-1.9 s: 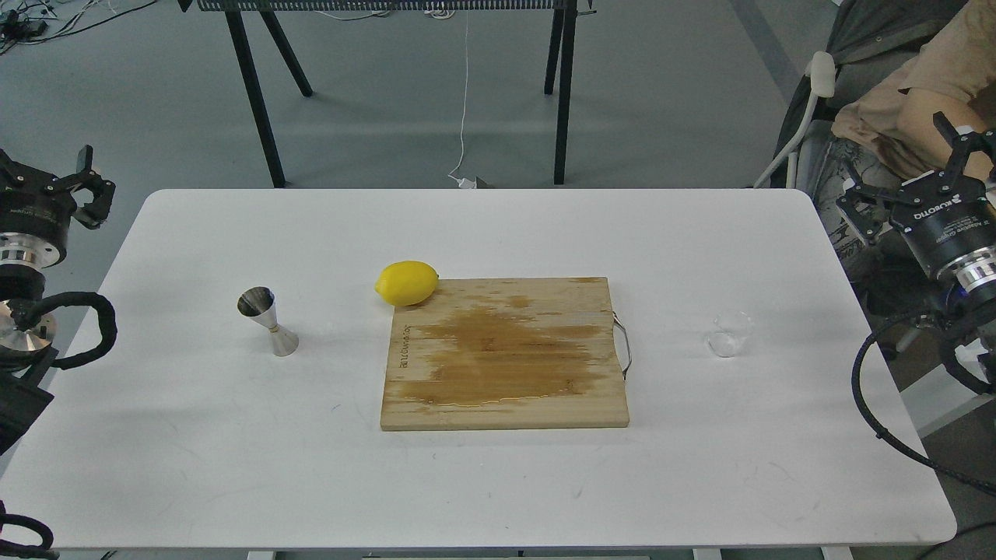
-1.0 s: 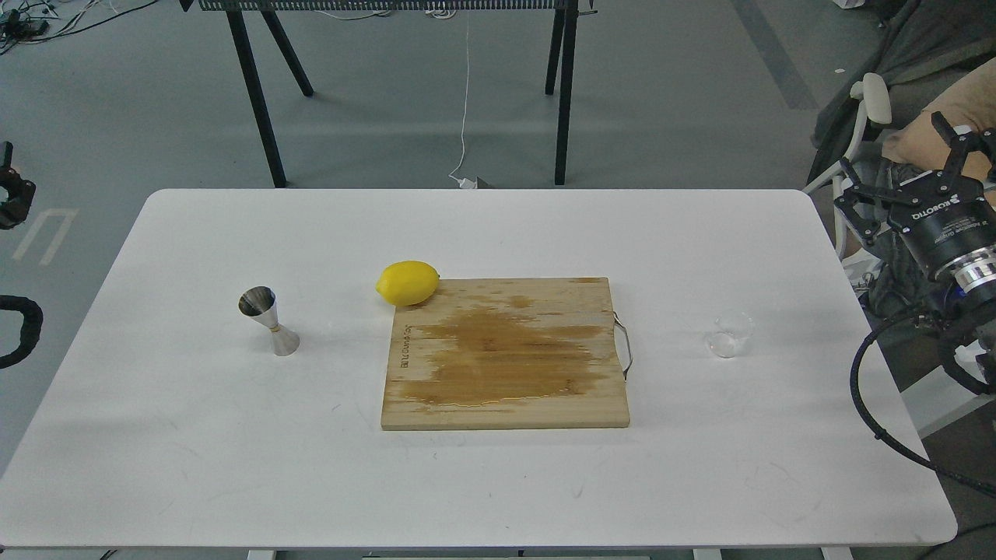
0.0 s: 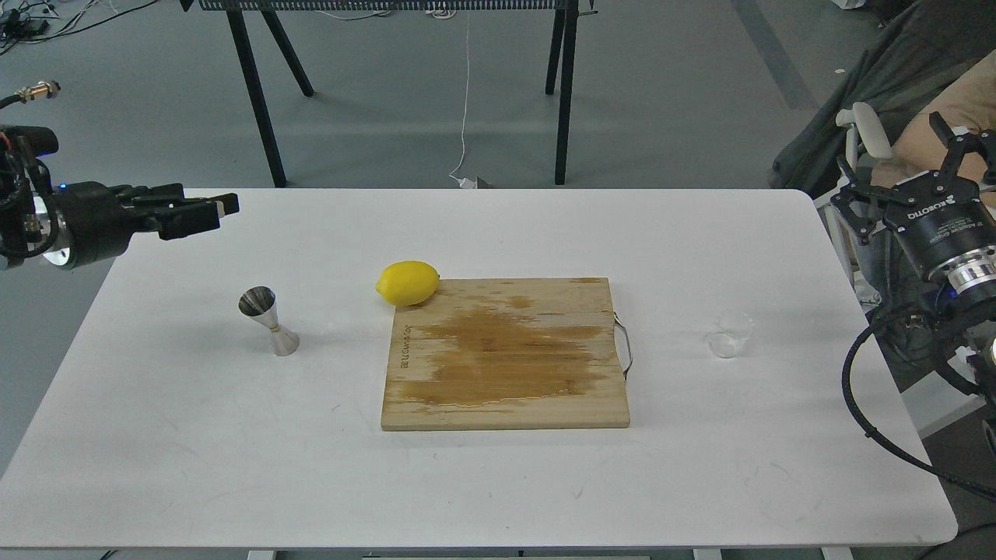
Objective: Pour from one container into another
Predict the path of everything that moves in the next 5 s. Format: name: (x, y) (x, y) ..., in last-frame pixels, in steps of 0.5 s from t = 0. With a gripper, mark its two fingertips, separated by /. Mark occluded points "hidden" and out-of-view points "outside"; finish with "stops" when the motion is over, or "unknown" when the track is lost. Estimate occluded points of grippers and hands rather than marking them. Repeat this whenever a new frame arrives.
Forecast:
robot's left gripper: (233, 210)/(182, 197) (235, 238)/(185, 221) (246, 290)/(198, 280) (253, 323)/(205, 317) (267, 337)/(220, 331) (276, 331)/(230, 329) (298, 331)/(252, 329) (315, 322)/(269, 320) (317, 315)/(274, 314) (303, 314)/(278, 314) (299, 317)/(294, 317)

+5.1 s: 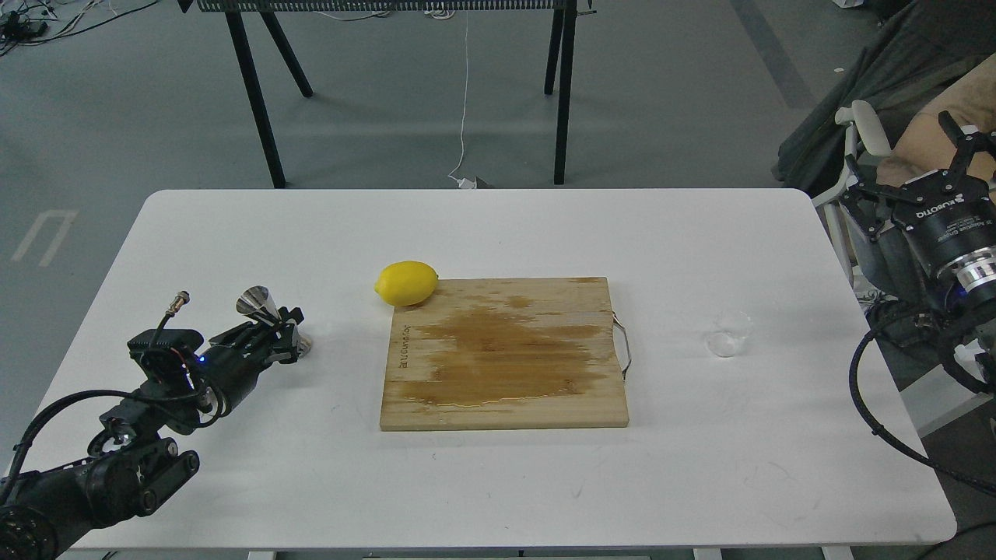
steel jigger: (272, 320) (269, 224) (413, 185) (534, 281) (517, 303) (492, 308) (490, 311) (492, 323) (494, 329) stops
robot's left gripper: (298, 316)/(293, 316) (299, 216)/(294, 215) (468, 196)/(464, 194) (568, 288)/(564, 285) (540, 310)/(536, 307) (517, 313)/(513, 309) (520, 318)/(509, 310) (526, 332)/(493, 306) (530, 337)/(492, 306) (519, 342)/(481, 312) (503, 351)/(466, 321)

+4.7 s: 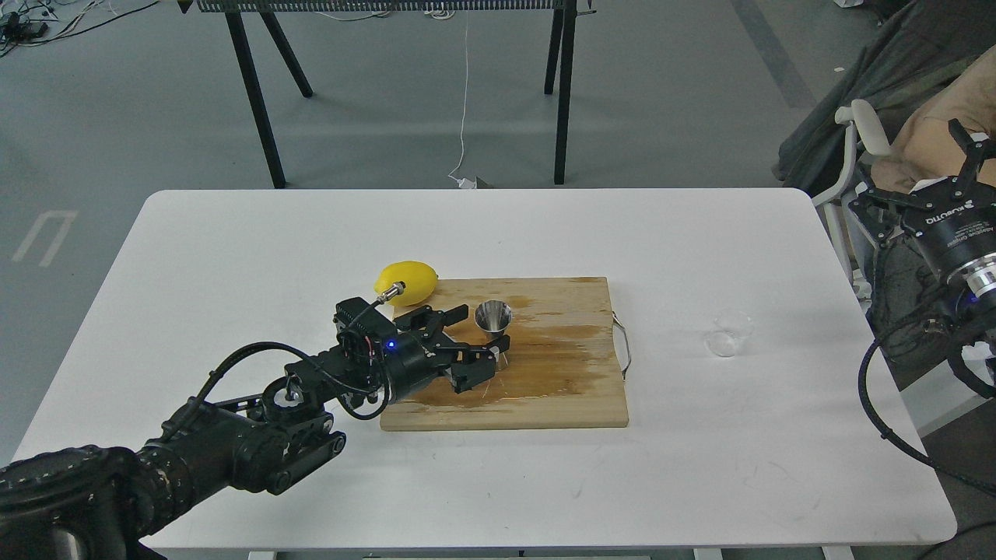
robot's left gripper: (507, 345)/(470, 315) (485, 356)/(448, 327) (391, 284)/(364, 301) (114, 112)/(156, 167) (70, 133)/(128, 183) (88, 139)/(144, 189) (91, 142)/(146, 192) (91, 143)/(146, 193) (91, 144)/(146, 194) (89, 147)/(144, 197) (93, 151)/(147, 201)
robot's right gripper: (953, 123)/(866, 161) (954, 123)/(867, 161) (946, 121)/(860, 159) (919, 142)/(836, 160) (924, 280)/(847, 284) (831, 329)/(768, 333) (789, 347)/(730, 356) (769, 347)/(711, 357) (775, 330)/(717, 340) (756, 329)/(709, 338) (756, 328)/(715, 335)

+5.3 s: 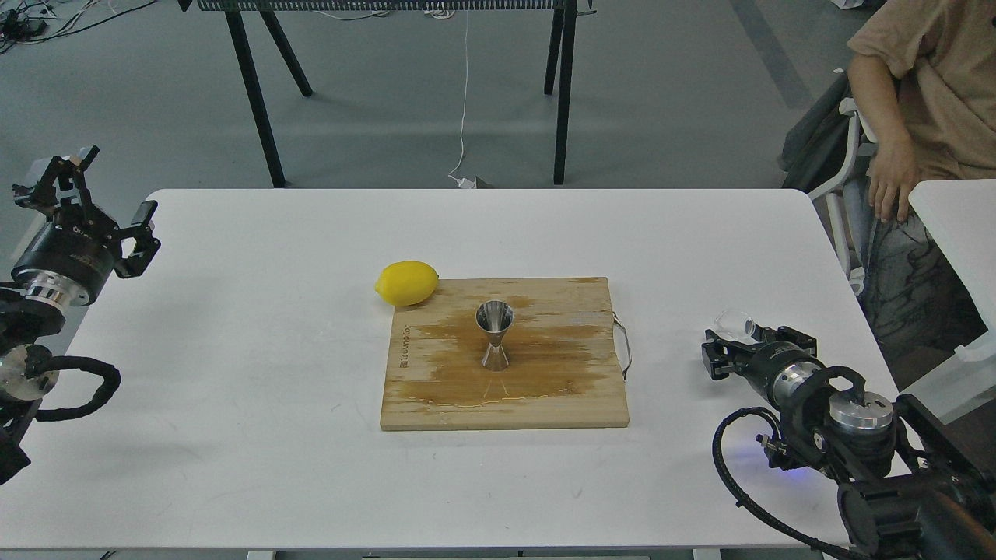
small clear glass cup: (727, 333) (727, 330) (679, 257) (575, 223) (523, 244) (507, 261) (506, 267) (502, 278) (498, 284) (499, 290) (500, 292)
robot's left gripper: (94, 152)/(148, 202) (87, 157)/(141, 207) (94, 158)/(148, 208) (99, 159)/(152, 209) (110, 167)/(162, 216) stops
robot's right gripper: (747, 326)/(714, 332) (737, 325)/(713, 330) (689, 241)/(665, 255) (564, 195)/(550, 221) (517, 219)/(512, 246) (497, 231)/(500, 256) (495, 244)/(503, 266) (492, 249)/(503, 269) (484, 257)/(497, 277) (487, 265)/(502, 282) (485, 269)/(501, 284)

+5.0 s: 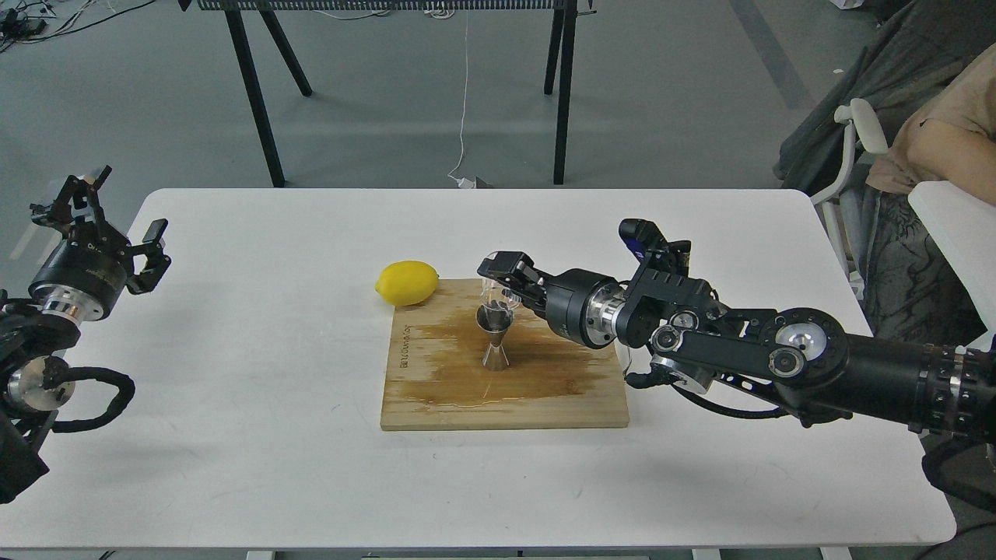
small clear glass cup: (500, 292) (495, 288) (494, 287) (494, 286) (511, 254) (563, 182) (744, 167) (804, 272) (767, 335) (756, 339) (752, 338)
robot's left gripper: (107, 172)/(159, 220) (106, 172)/(158, 220) (107, 172)/(159, 220) (107, 172)/(159, 220) (110, 172)/(161, 221) (110, 172)/(161, 221) (111, 180)/(162, 228) (122, 187)/(172, 234) stops
robot's right gripper: (485, 269)/(501, 284) (479, 274)/(497, 288) (477, 275)/(497, 287) (478, 278)/(498, 287) (477, 253)/(494, 269) (565, 150)/(557, 179) (763, 154)/(733, 168) (810, 271)/(782, 272) (778, 333)/(752, 331) (773, 337)/(730, 336) (779, 337)/(724, 336)

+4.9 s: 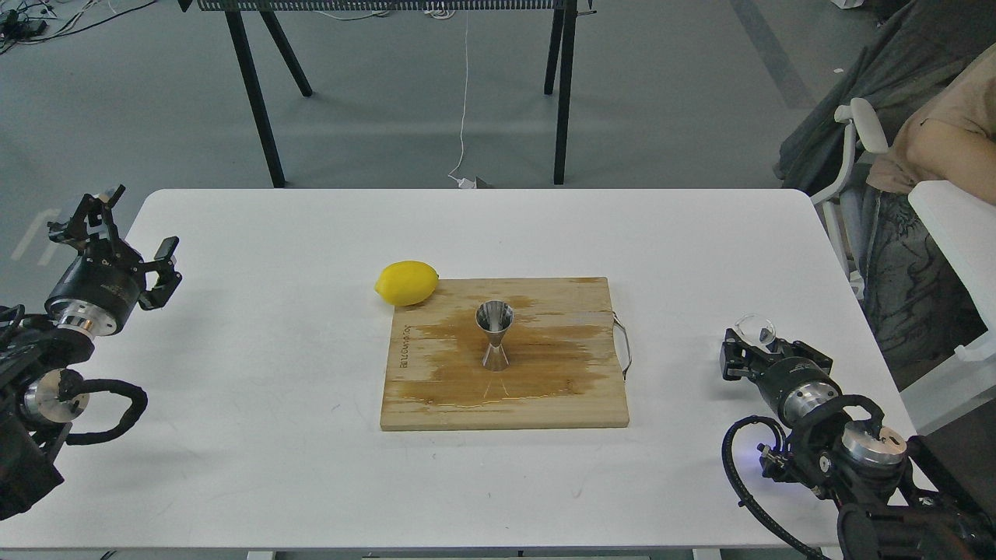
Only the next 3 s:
robot's right gripper: (779, 336)/(725, 336) (781, 338)/(723, 338) (780, 339)/(722, 339) (775, 339)/(717, 340) (773, 333)/(715, 335) (787, 322)/(726, 327) (804, 194)/(735, 228)

